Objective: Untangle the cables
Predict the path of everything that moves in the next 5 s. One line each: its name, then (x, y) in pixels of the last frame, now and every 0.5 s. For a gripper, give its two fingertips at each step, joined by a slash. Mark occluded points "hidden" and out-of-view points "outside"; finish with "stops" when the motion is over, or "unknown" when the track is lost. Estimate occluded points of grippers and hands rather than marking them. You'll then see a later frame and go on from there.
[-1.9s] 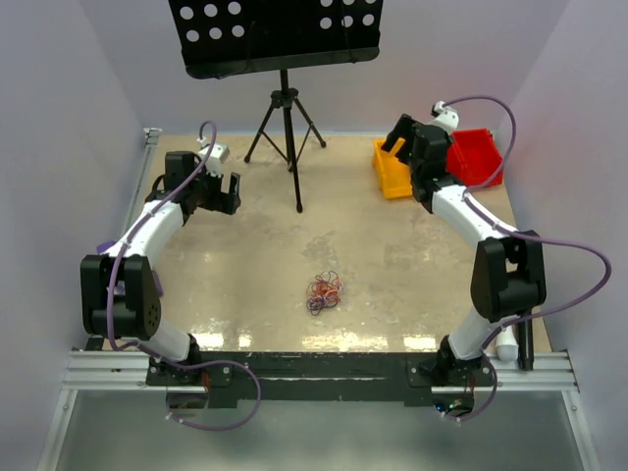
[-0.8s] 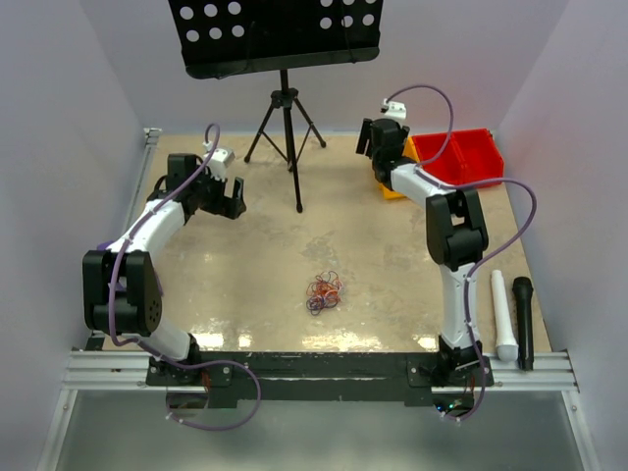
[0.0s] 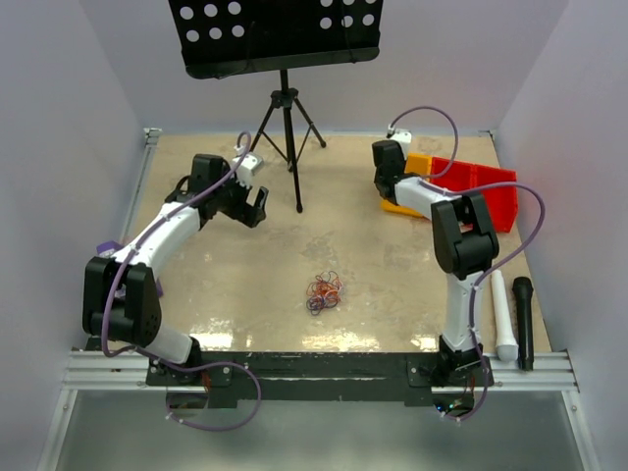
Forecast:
joined yellow and red bins: (450, 191) (422, 210) (387, 216) (351, 222) (326, 227) (326, 227) (326, 227) (324, 238) stops
thin purple cable: (322, 294) (322, 294) (322, 294) (322, 294) (322, 294) (322, 294) (322, 294) (322, 294) (319, 295) (296, 289) (292, 288)
thin orange cable: (325, 291) (325, 291) (325, 291) (325, 291) (325, 291) (325, 291) (325, 291) (325, 291) (322, 293) (304, 287) (299, 285)
thin white cable: (327, 292) (327, 292) (327, 292) (327, 292) (327, 292) (327, 292) (327, 292) (327, 292) (324, 294) (305, 292) (299, 289)
robot's left gripper: (238, 200)/(264, 215) (255, 202)/(279, 222) (247, 204)/(272, 224) (240, 205)/(266, 224) (208, 198)/(239, 211) (237, 216)/(264, 233) (249, 226)/(268, 238) (254, 227)/(264, 234) (246, 221)/(271, 239) (259, 215)/(276, 242) (277, 255)/(279, 287)
robot's right gripper: (388, 175)/(390, 175) (355, 202)/(358, 202) (309, 230)/(312, 229) (286, 234)/(290, 234) (244, 239)/(266, 240) (285, 220)/(311, 223) (331, 212)/(354, 218) (310, 271)/(332, 273) (313, 275)/(319, 275) (302, 265)/(302, 265) (295, 261)/(295, 261)

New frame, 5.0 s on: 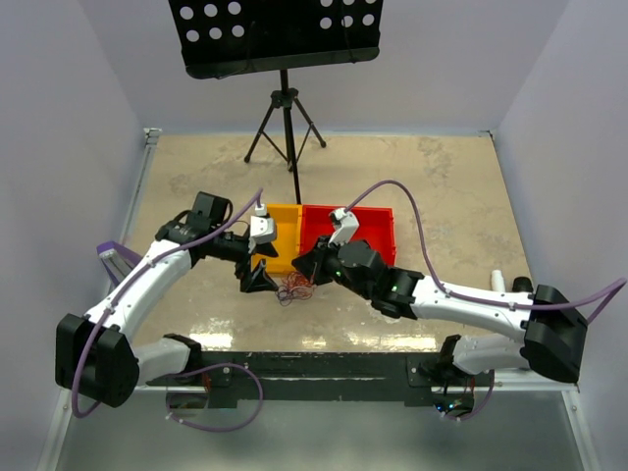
thin purple cable: (291, 288) (287, 282) (285, 275) (287, 269) (299, 256) (300, 270) (300, 279) (305, 276) (300, 276) (297, 271) (292, 274)
thin orange cable: (298, 285) (292, 278) (289, 269) (289, 262) (292, 256) (297, 266) (292, 273) (300, 273) (293, 270) (290, 267) (283, 269)
thin white cable: (298, 288) (293, 282) (293, 276) (295, 268) (303, 260) (304, 269) (295, 274) (304, 276) (298, 275) (294, 272) (288, 274)
robot's left gripper: (277, 255)/(279, 287) (281, 256)/(278, 290) (282, 264)/(275, 298) (280, 282)/(280, 282) (269, 269)/(269, 270) (269, 255)/(264, 291) (258, 245)/(258, 280) (276, 257)/(267, 292) (275, 262)/(269, 285) (273, 271)/(272, 276) (275, 266)/(270, 284)
robot's right gripper: (294, 262)/(294, 262) (285, 255)/(285, 255) (281, 245)/(281, 245) (277, 240)/(277, 240) (309, 232)/(309, 232) (310, 237)/(310, 237) (295, 236)/(295, 236) (279, 230)/(279, 230) (279, 228)/(279, 228) stops

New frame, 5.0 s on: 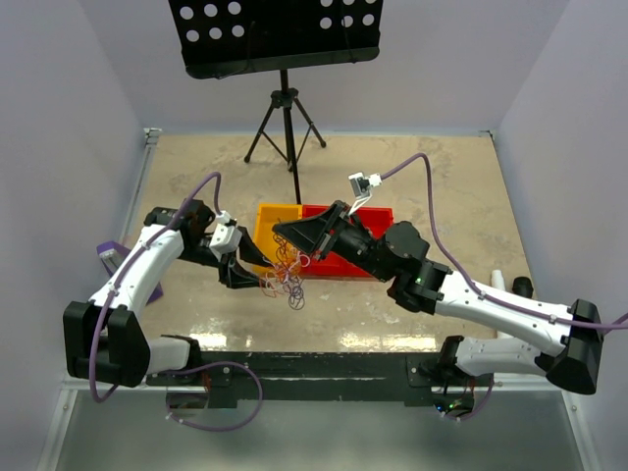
thin purple cable: (291, 274) (293, 273) (301, 266) (319, 250) (361, 229) (442, 215) (473, 203) (468, 191) (436, 188) (379, 203) (378, 211)
thin orange cable: (283, 269) (284, 269) (283, 263) (290, 255) (299, 251) (328, 271) (333, 287) (323, 297) (316, 305) stops
thin white cable: (287, 274) (290, 274) (283, 267) (287, 255) (285, 255) (293, 284) (293, 300) (291, 304) stops
robot's left gripper: (275, 266)/(270, 284) (275, 277)/(274, 278) (270, 273)/(270, 273) (246, 269)/(246, 269) (231, 279)/(231, 280) (220, 288)/(220, 288) (213, 294)/(213, 294) (212, 293)/(212, 294) (219, 283)/(219, 284) (231, 266)/(231, 267) (232, 268)/(232, 269)
robot's right gripper: (274, 227)/(274, 227) (271, 226)/(271, 226) (291, 220)/(291, 220) (347, 203)/(347, 203) (404, 183)/(404, 183) (475, 168)/(475, 168) (533, 157)/(533, 158) (591, 141)/(591, 142) (467, 140)/(468, 141) (389, 151)/(389, 151) (393, 160)/(393, 160)

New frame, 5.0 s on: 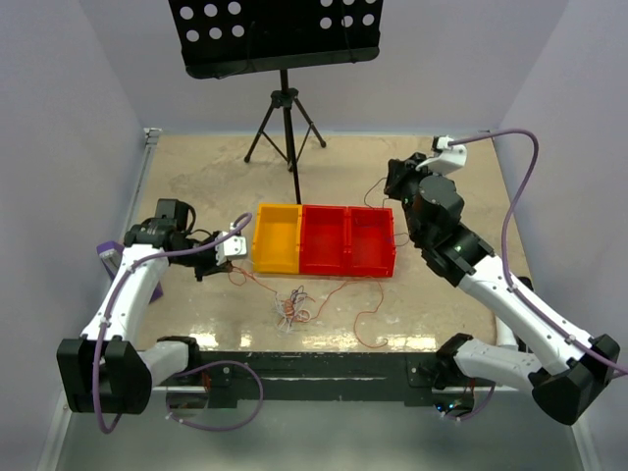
thin purple cable: (379, 212) (379, 212) (388, 199) (385, 197) (382, 197) (396, 159) (389, 169) (364, 208) (366, 225) (367, 238) (367, 238)
robot's right gripper: (392, 161)/(392, 161) (388, 168)/(388, 168) (407, 136)/(407, 136) (407, 119)/(407, 119) (394, 138)/(394, 138) (420, 93)/(420, 93) (397, 114)/(397, 114) (377, 157)/(377, 157) (376, 188)/(376, 188) (367, 215)/(367, 215) (352, 207)/(380, 213)

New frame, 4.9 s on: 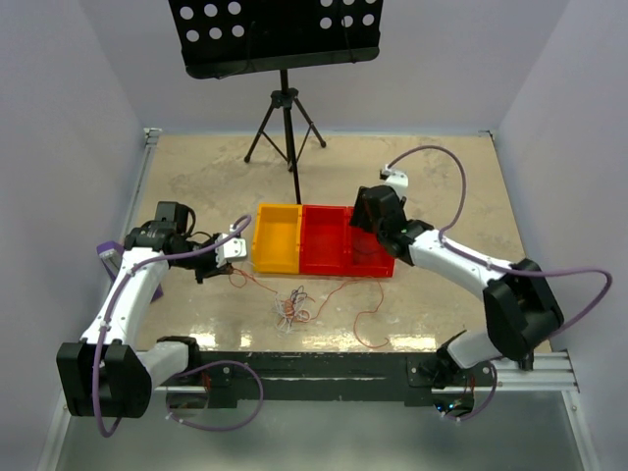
thin orange cable: (317, 303) (317, 303) (317, 303) (316, 304) (315, 304) (308, 306) (292, 303) (292, 300) (291, 300) (284, 299) (281, 299)
thin white cable: (292, 308) (292, 308) (292, 308) (292, 308) (292, 308) (286, 307) (265, 300) stops
robot's left gripper: (232, 270)/(232, 271) (233, 269)/(233, 270) (233, 269)/(233, 270) (233, 270)/(233, 270) (233, 270)/(233, 271) (214, 288)/(214, 289) (185, 273)/(186, 273) (191, 266)/(191, 266) (194, 268)/(194, 269) (198, 270)/(199, 271) (200, 271)/(200, 272)
robot's right gripper: (355, 213)/(377, 218) (352, 250)/(378, 257) (359, 274)/(384, 283) (362, 280)/(380, 286) (354, 279)/(374, 285) (343, 277)/(365, 284) (336, 277)/(358, 284) (342, 275)/(367, 283) (344, 279)/(360, 284) (341, 290)/(341, 290) (331, 263)/(346, 267)

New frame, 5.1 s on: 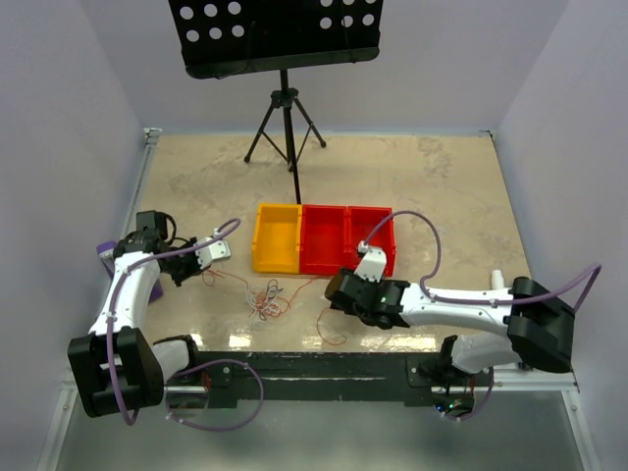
robot's right gripper: (336, 295)/(357, 299) (316, 308)/(343, 313) (311, 307)/(336, 312) (320, 301)/(325, 302) (327, 307)/(340, 309) (326, 313)/(348, 315) (290, 294)/(313, 294) (291, 289)/(311, 288) (293, 287)/(303, 286) (288, 295)/(297, 294) (297, 298)/(297, 298)

